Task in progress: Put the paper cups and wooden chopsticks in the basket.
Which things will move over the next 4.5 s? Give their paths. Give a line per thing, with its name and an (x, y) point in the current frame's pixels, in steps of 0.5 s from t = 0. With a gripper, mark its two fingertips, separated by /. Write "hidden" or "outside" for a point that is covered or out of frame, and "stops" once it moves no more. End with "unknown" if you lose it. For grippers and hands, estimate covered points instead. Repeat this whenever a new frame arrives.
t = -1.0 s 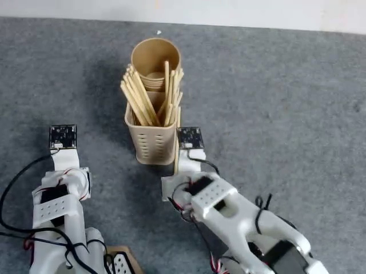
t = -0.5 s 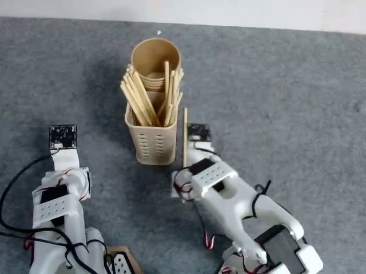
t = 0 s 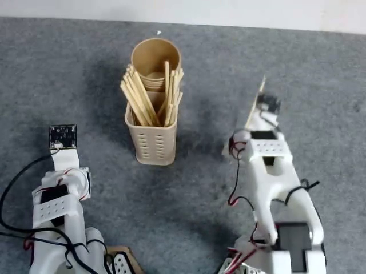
wooden chopstick: (252, 114) (173, 68) (147, 59) (154, 78) (154, 99) stops
stack of brown paper cups: (156, 65) (156, 65) (162, 67) (171, 68) (169, 66) (161, 65) stops
beige plastic basket: (153, 122) (153, 122) (156, 123) (161, 123) (159, 122) (154, 122) stops
left gripper: (70, 171)/(76, 170) (70, 171)/(76, 170) (70, 171)/(76, 170) (70, 171)/(76, 170) (70, 170)/(76, 170) (71, 165)/(77, 165) (81, 162)/(87, 162) (95, 167)/(101, 168) (103, 171)/(108, 173) (104, 172)/(109, 174)
right gripper: (241, 132)/(246, 133) (168, 87)/(175, 85) (144, 79)/(151, 76) (149, 86)/(165, 79) (159, 82)/(191, 69) (192, 95)/(213, 88) (221, 137)/(225, 135) (230, 170)/(235, 166) (230, 187)/(235, 183) (230, 192)/(235, 189)

